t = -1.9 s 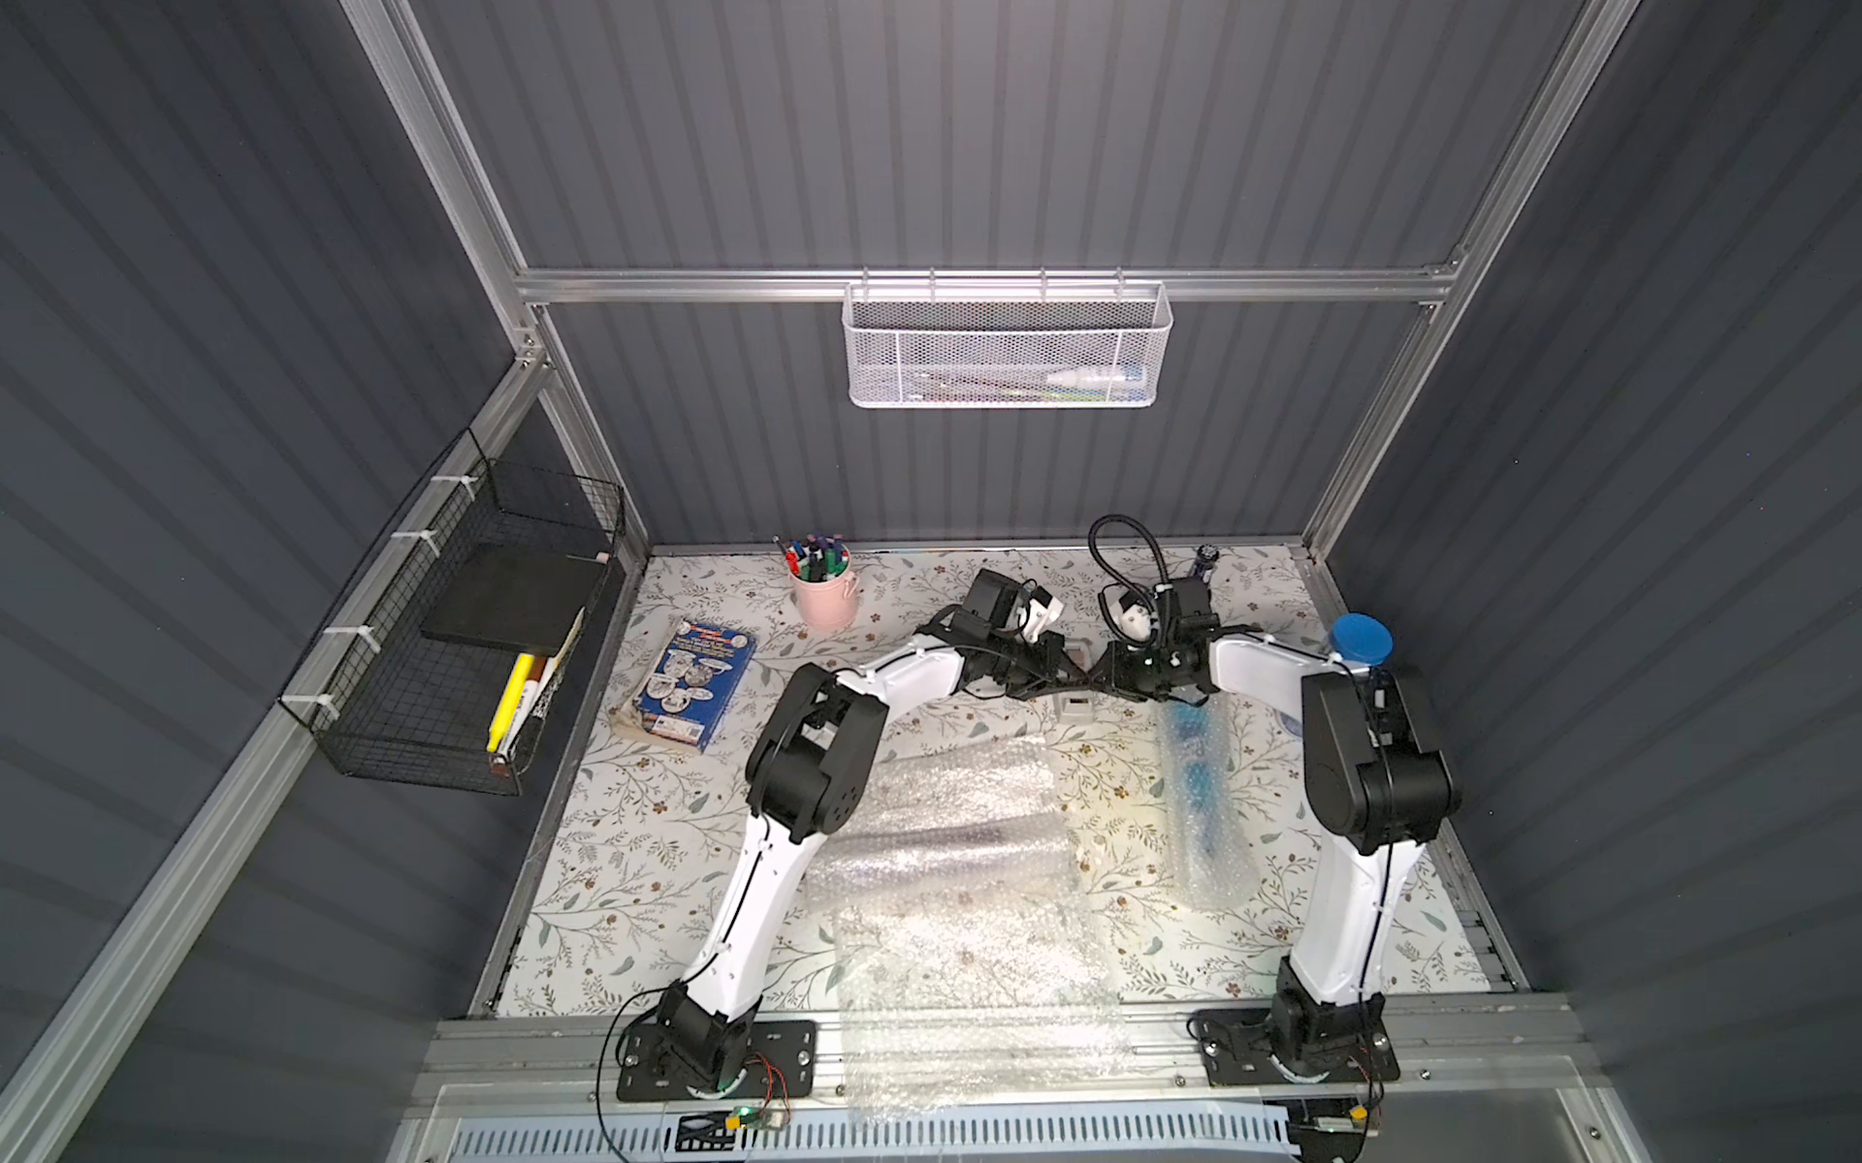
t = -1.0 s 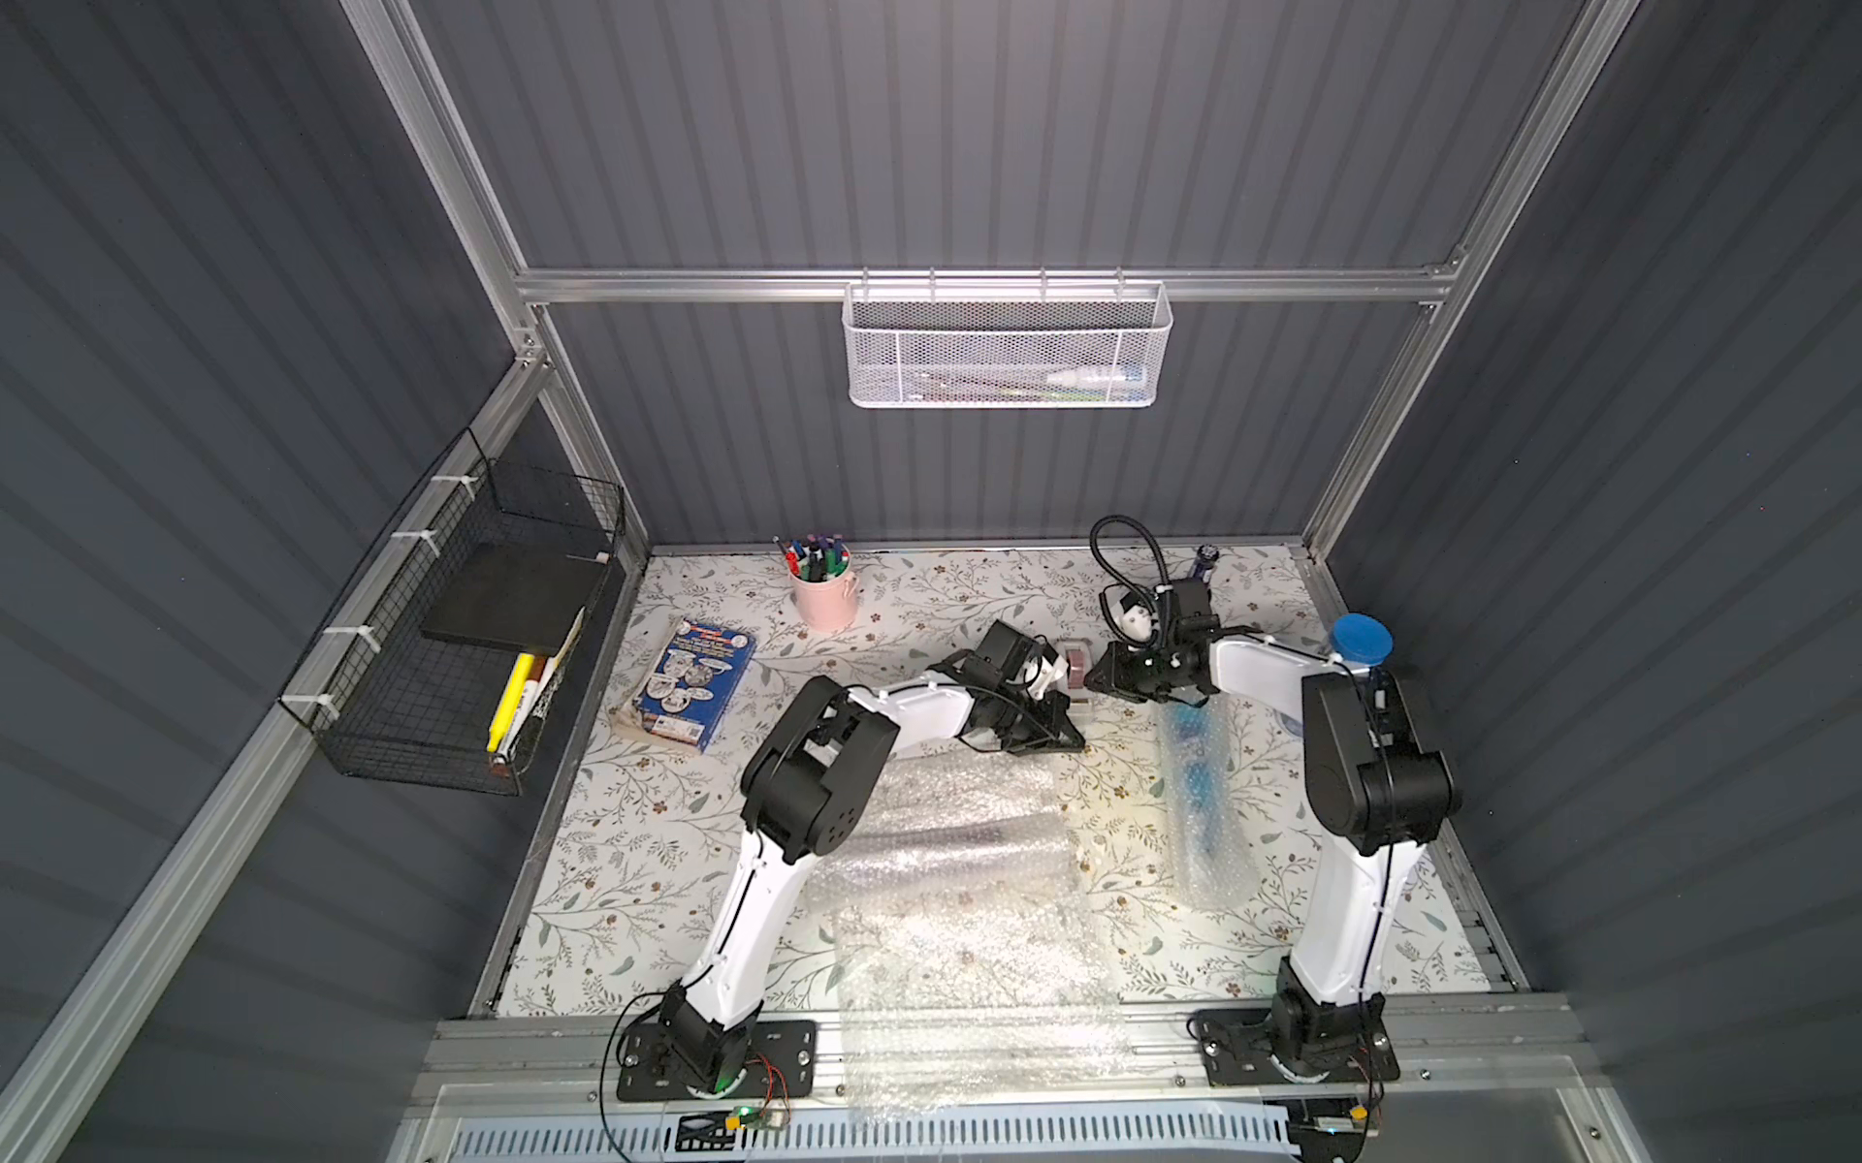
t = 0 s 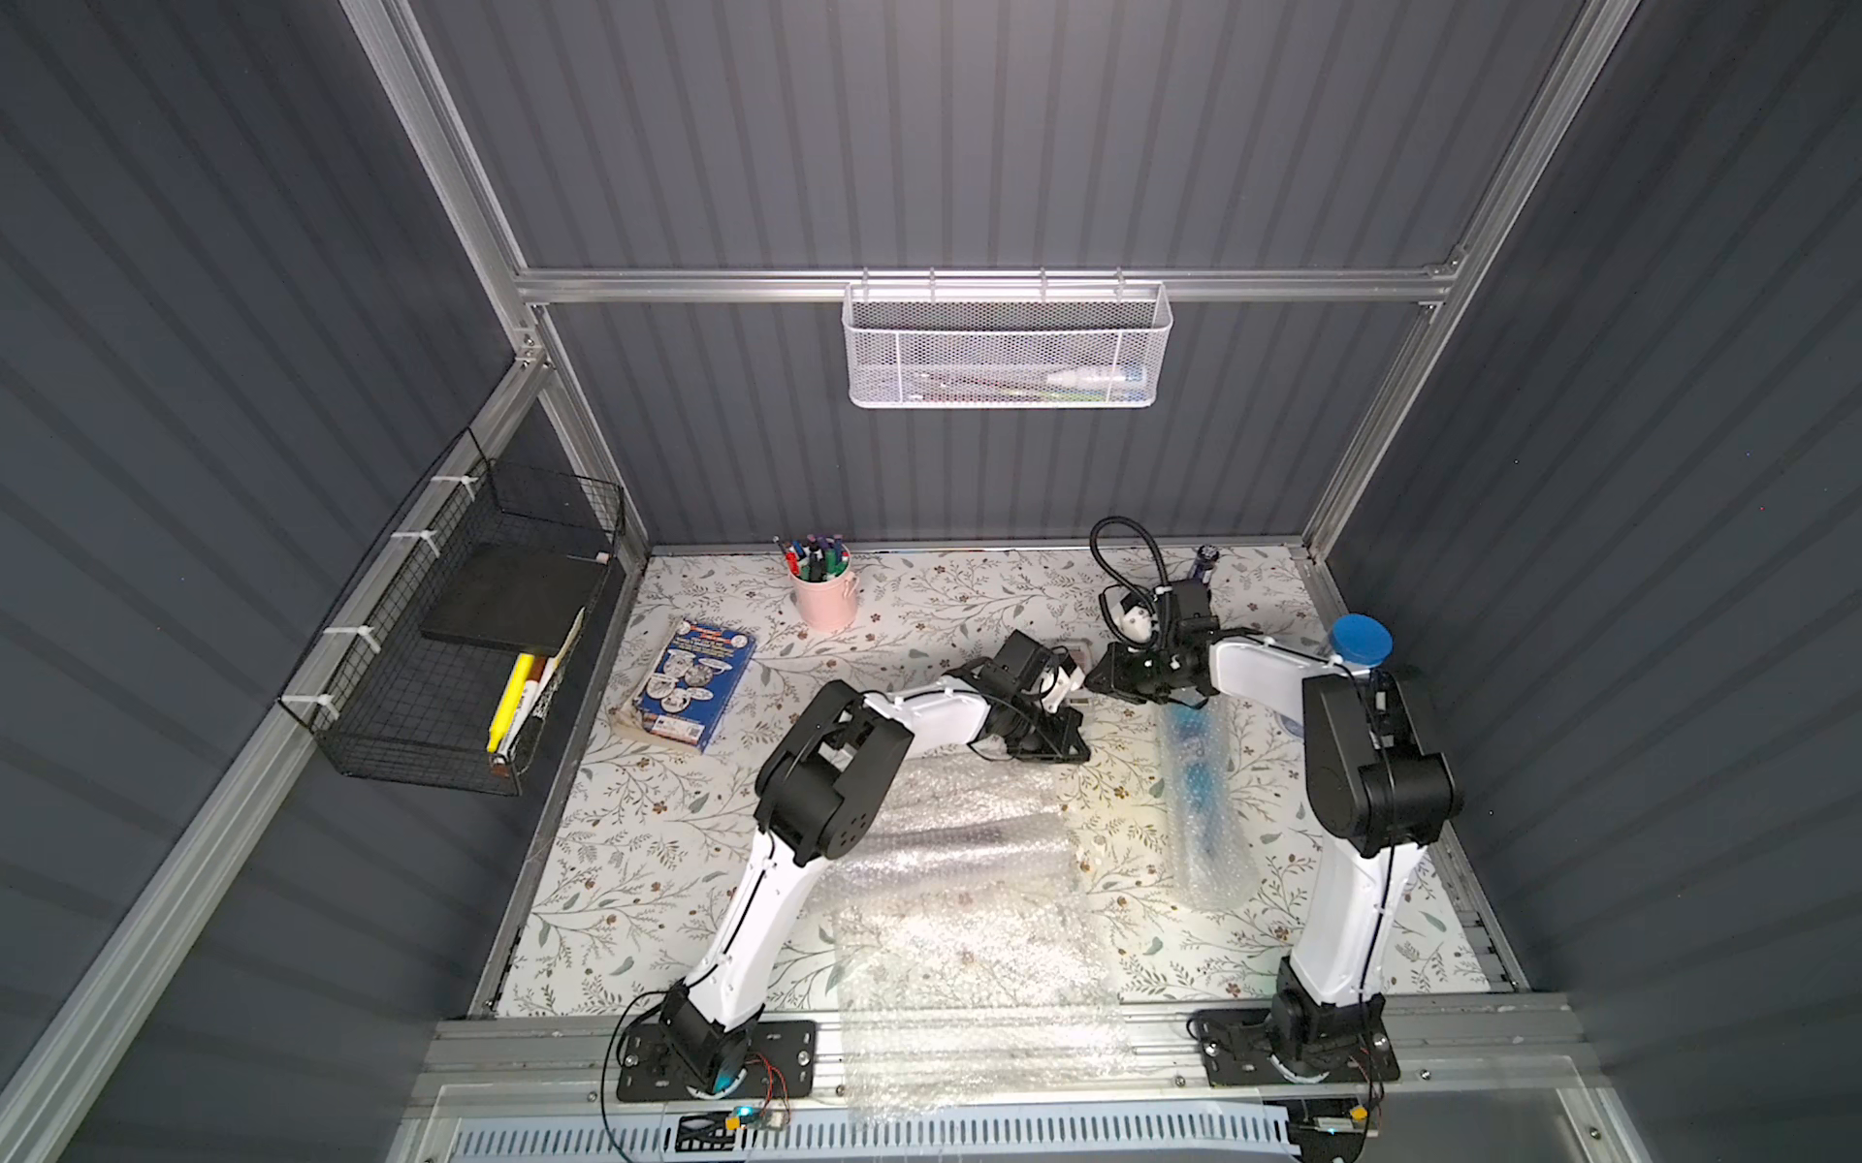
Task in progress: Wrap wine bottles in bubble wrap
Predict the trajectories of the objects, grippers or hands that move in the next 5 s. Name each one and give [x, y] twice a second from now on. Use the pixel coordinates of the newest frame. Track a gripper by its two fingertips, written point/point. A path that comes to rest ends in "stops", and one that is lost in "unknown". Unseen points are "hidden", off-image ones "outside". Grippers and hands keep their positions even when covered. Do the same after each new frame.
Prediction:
robot's left gripper: [1088, 759]/[1088, 759] [1085, 767]/[1086, 767] [1076, 731]/[1076, 731] [950, 749]/[950, 749] [878, 752]/[878, 752] [874, 757]/[874, 757] stops
robot's right gripper: [1087, 683]/[1095, 685] [1086, 682]/[1097, 685] [1083, 662]/[1116, 658] [1012, 767]/[1032, 725] [948, 808]/[959, 766] [956, 835]/[962, 803] [960, 850]/[957, 816] [962, 874]/[958, 825] [937, 822]/[939, 779] [940, 835]/[942, 807] [946, 857]/[942, 833]

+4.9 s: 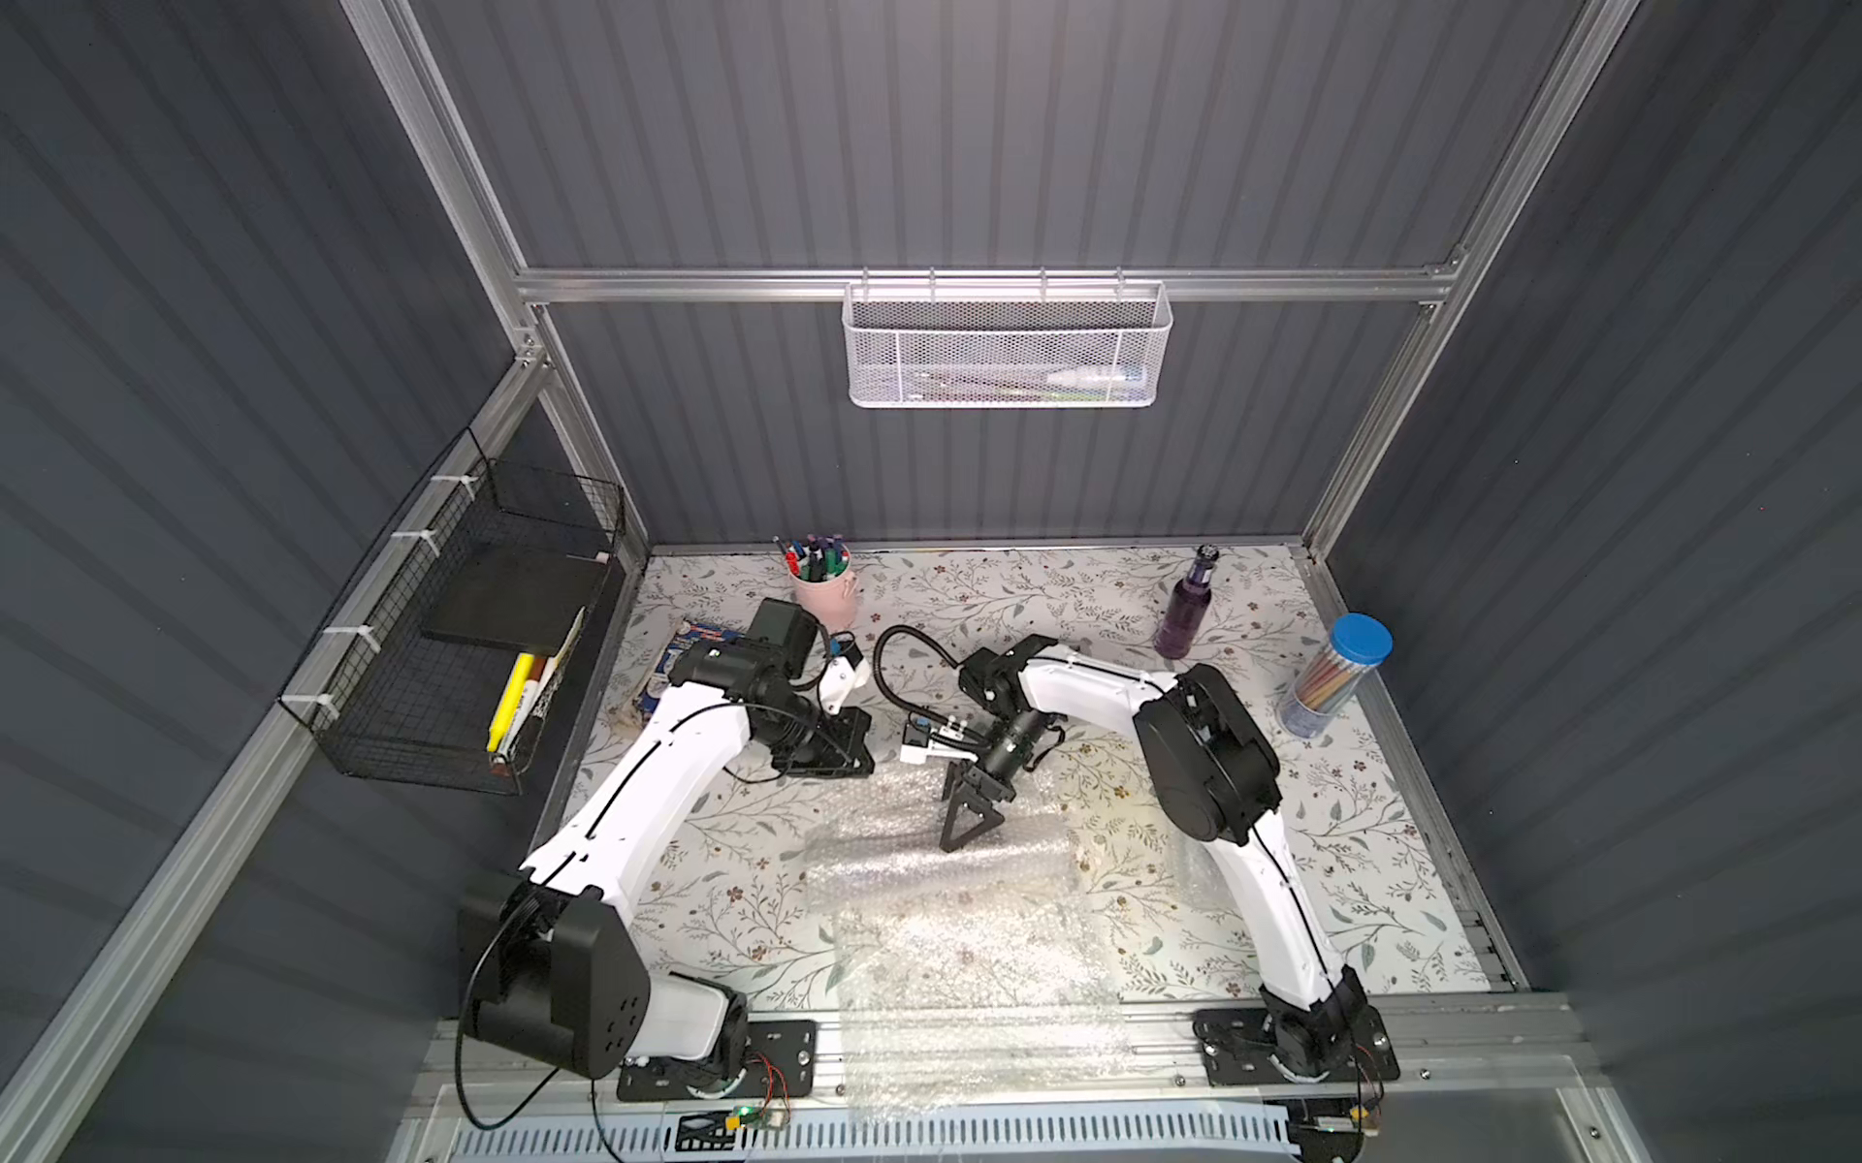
robot's left gripper: [869, 768]/[870, 768] [866, 768]/[867, 768] [864, 767]/[865, 767] [872, 774]/[873, 774] [894, 785]/[894, 785] [918, 848]/[918, 848] [923, 868]/[924, 868] [923, 874]/[923, 874] [919, 874]/[927, 870] stops
robot's right gripper: [944, 850]/[940, 827] [952, 865]/[946, 829] [955, 882]/[949, 838] [951, 868]/[948, 838] [949, 875]/[945, 844] [950, 884]/[946, 851] stops

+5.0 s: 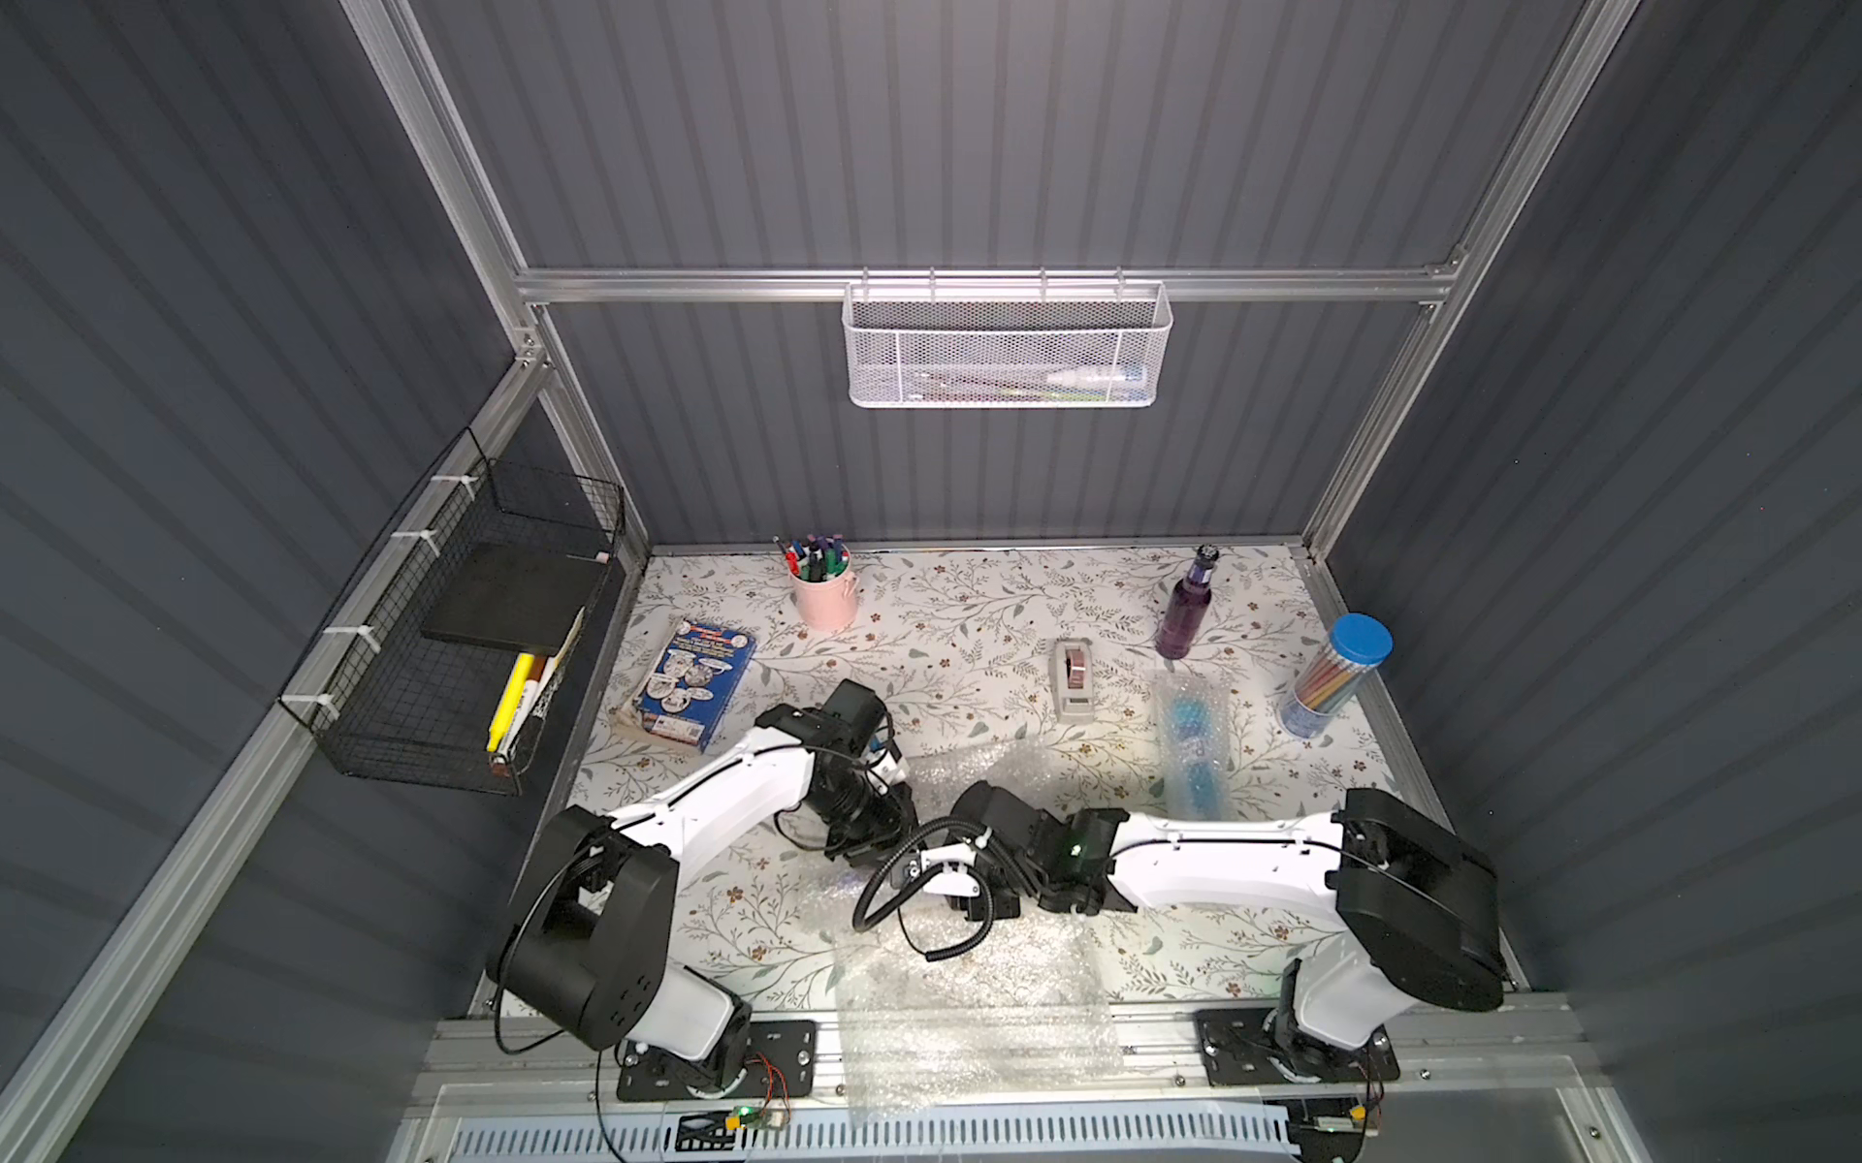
robot's left gripper: [906, 867]/[926, 861] [917, 848]/[929, 843] [926, 862]/[929, 861] [930, 871]/[931, 871] [933, 892]/[933, 892] [932, 896]/[932, 896] [931, 893]/[931, 892] [926, 890]/[933, 886] [920, 871]/[930, 866] [935, 888]/[935, 888] [935, 904]/[936, 904]
robot's right gripper: [944, 890]/[942, 857] [943, 890]/[941, 859] [943, 891]/[941, 860] [943, 897]/[941, 862] [968, 874]/[972, 835] [940, 873]/[941, 867] [929, 873]/[931, 869] stops

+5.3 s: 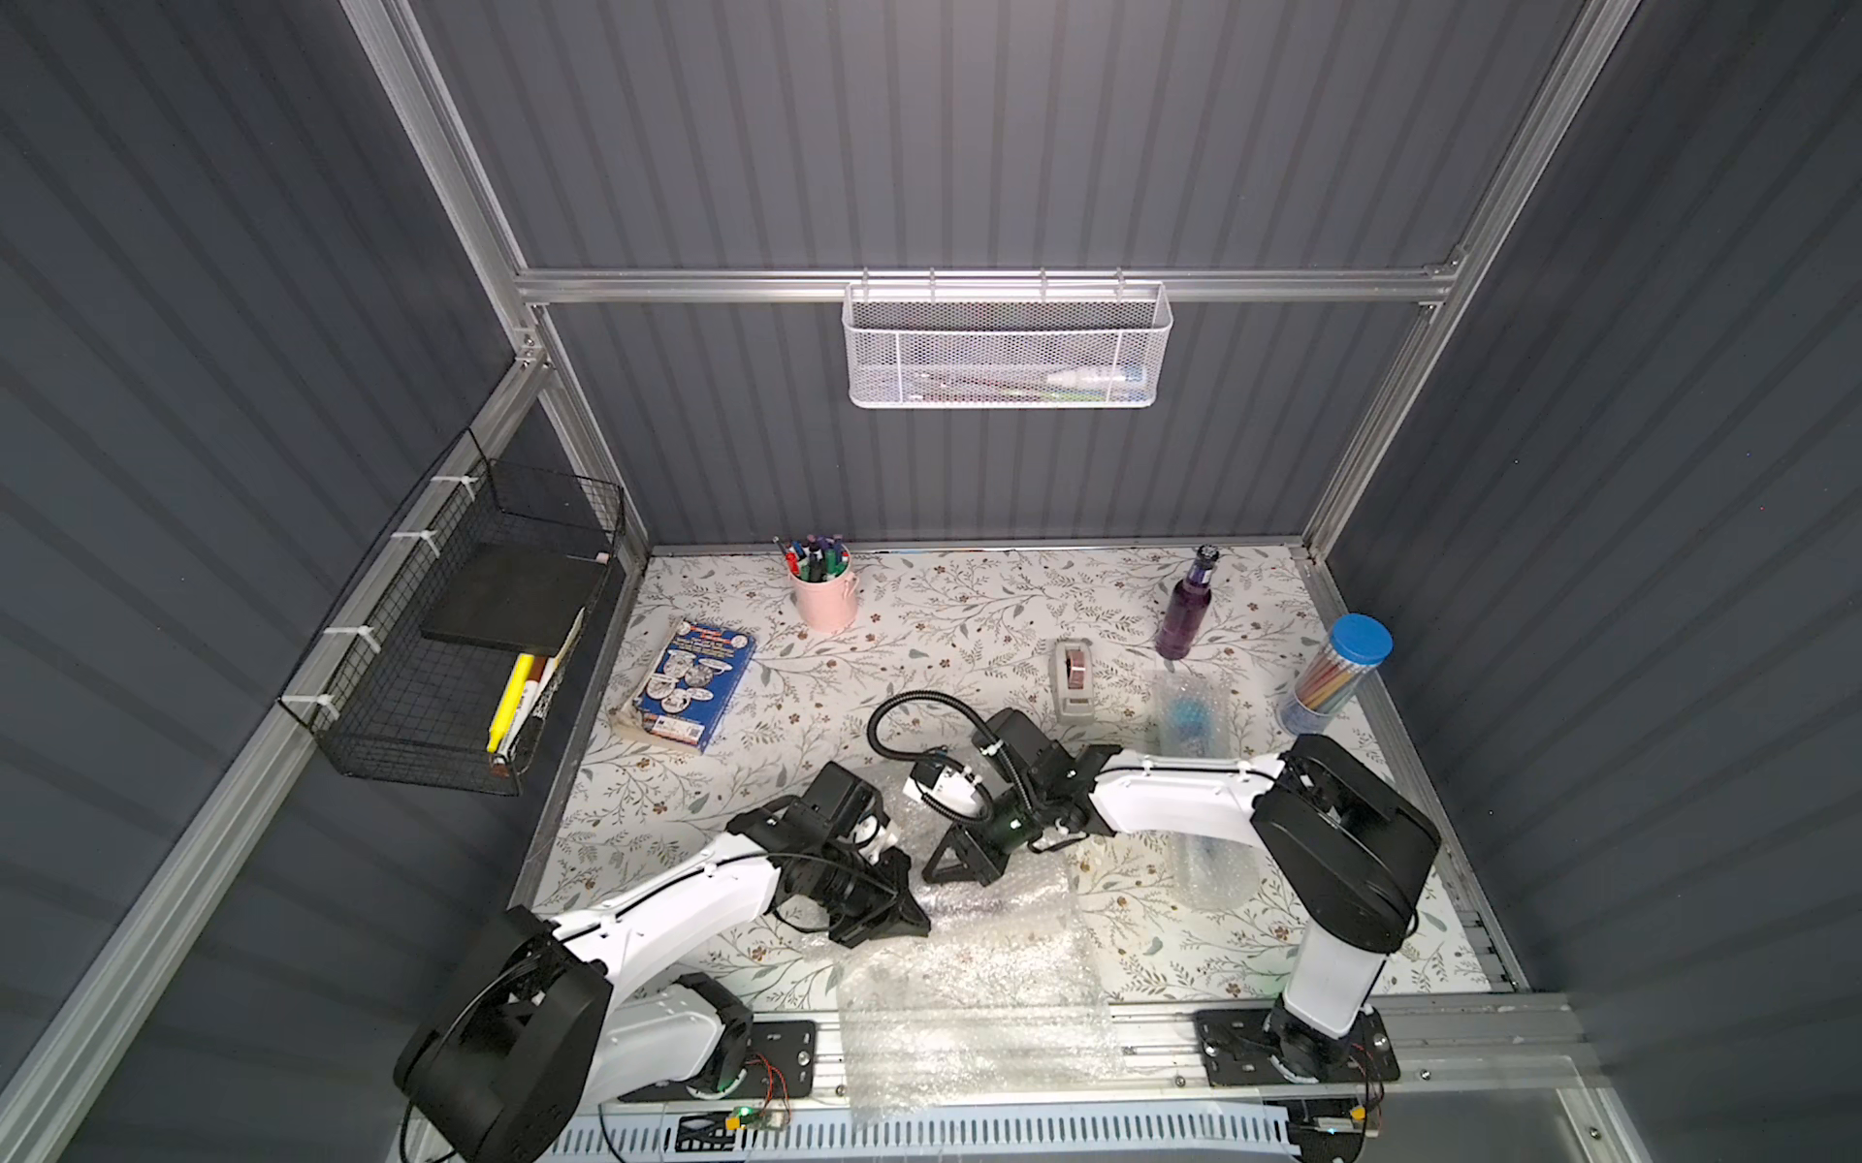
bubble-wrapped clear bottle: [940, 896] [940, 896] [940, 896] [940, 896] [940, 896] [940, 896] [940, 890] [970, 872] [1106, 848] [1144, 813] [1145, 801]
robot's left gripper: [927, 926]/[927, 926] [921, 935]/[922, 935] [916, 936]/[916, 936] [897, 887]/[901, 885] [860, 835]/[865, 833] [854, 828]/[858, 826] [853, 823]/[857, 821] [854, 804]/[857, 803] [845, 750]/[860, 743] [862, 771]/[883, 760] [888, 812]/[912, 802]
robot's right gripper: [926, 880]/[928, 877] [925, 881]/[930, 873] [913, 872]/[919, 857] [922, 903]/[927, 875] [922, 917]/[920, 868] [932, 929]/[926, 870] [937, 913]/[931, 868] [950, 895]/[949, 847] [1054, 816]/[1085, 790] [1127, 787]/[1168, 797] [1115, 777]/[1154, 780]

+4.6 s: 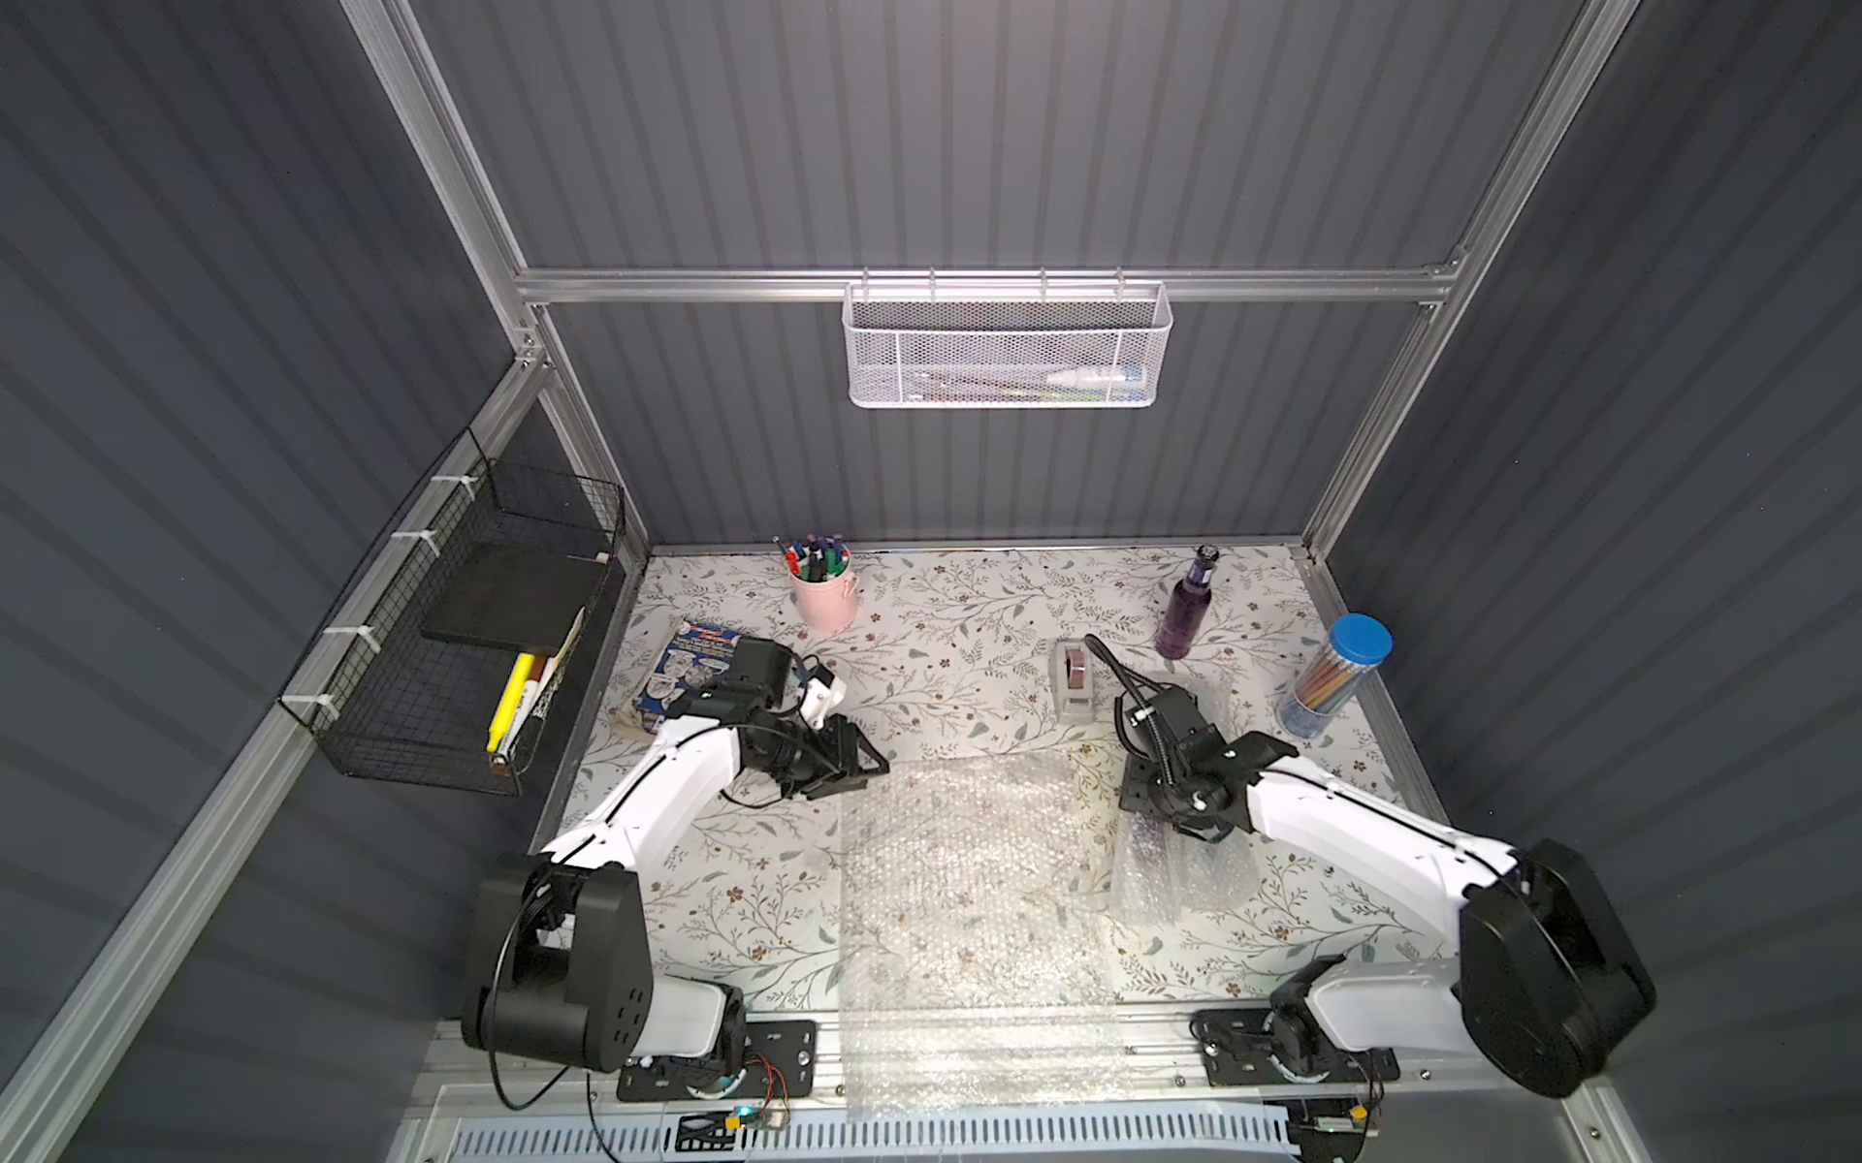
bubble wrap sheet: [978, 927] [971, 921] [964, 914] [946, 874] [924, 811] stops
purple bottle: [1184, 608] [1184, 608] [1184, 608] [1184, 608] [1184, 608] [1184, 608] [1184, 608] [1184, 608] [1182, 608] [1168, 601] [1134, 585]
robot's left gripper: [867, 780]/[889, 769] [889, 816]/[913, 806] [886, 807]/[911, 799] [871, 756]/[895, 751] [862, 694]/[884, 693] [849, 648]/[899, 651] [870, 677]/[921, 676] stops
robot's right gripper: [1127, 786]/[1168, 797] [1117, 779]/[1157, 782] [1110, 739]/[1166, 739] [1080, 721]/[1131, 715] [1064, 715]/[1117, 706] [1086, 681]/[1144, 675] [1188, 621]/[1255, 622] [1178, 575]/[1221, 563] [1179, 565]/[1204, 556] [1180, 566]/[1197, 560] [1155, 538]/[1172, 528]

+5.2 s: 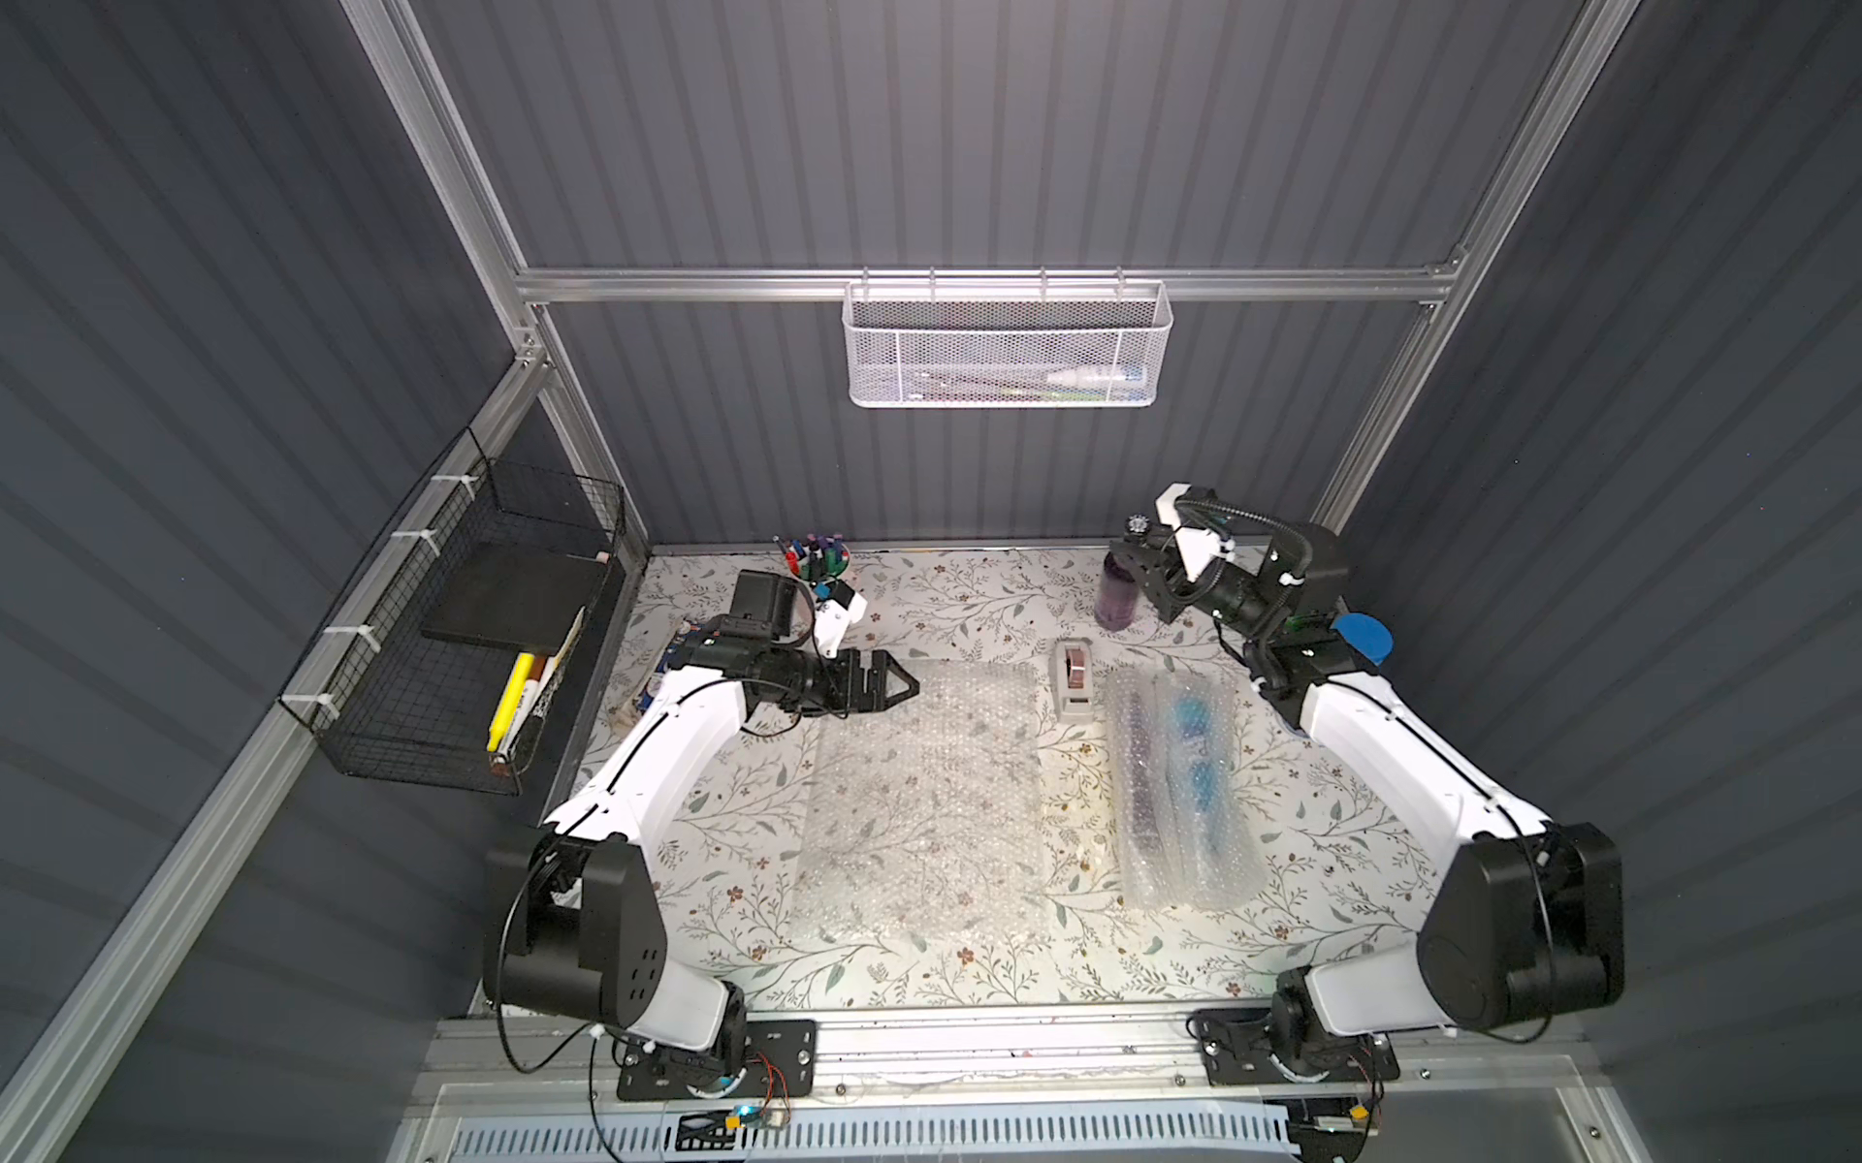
bubble wrap sheet: [922, 797] [922, 797] [922, 797] [922, 797] [922, 797] [922, 797] [922, 797] [922, 797] [921, 786] [917, 758] [919, 749]
purple bottle: [1120, 579] [1015, 759] [1012, 800] [974, 805] [933, 812] [915, 813] [913, 811] stops
robot's left gripper: [862, 694]/[914, 687] [836, 693]/[889, 683] [837, 707]/[889, 696] [829, 713]/[882, 701] [761, 702]/[826, 685] [767, 731]/[829, 710] [790, 754]/[845, 728] [803, 786]/[854, 756] [804, 794]/[856, 764] [802, 773]/[853, 744] [808, 777]/[856, 744]
robot's right gripper: [1112, 543]/[1128, 527] [1001, 727]/[1009, 705] [995, 779]/[1001, 755] [939, 772]/[944, 748] [855, 813]/[856, 790] [837, 824]/[840, 779] [884, 860]/[882, 801] [949, 956]/[944, 904] [943, 918]/[942, 907] [932, 824]/[932, 822] [944, 766]/[944, 765]

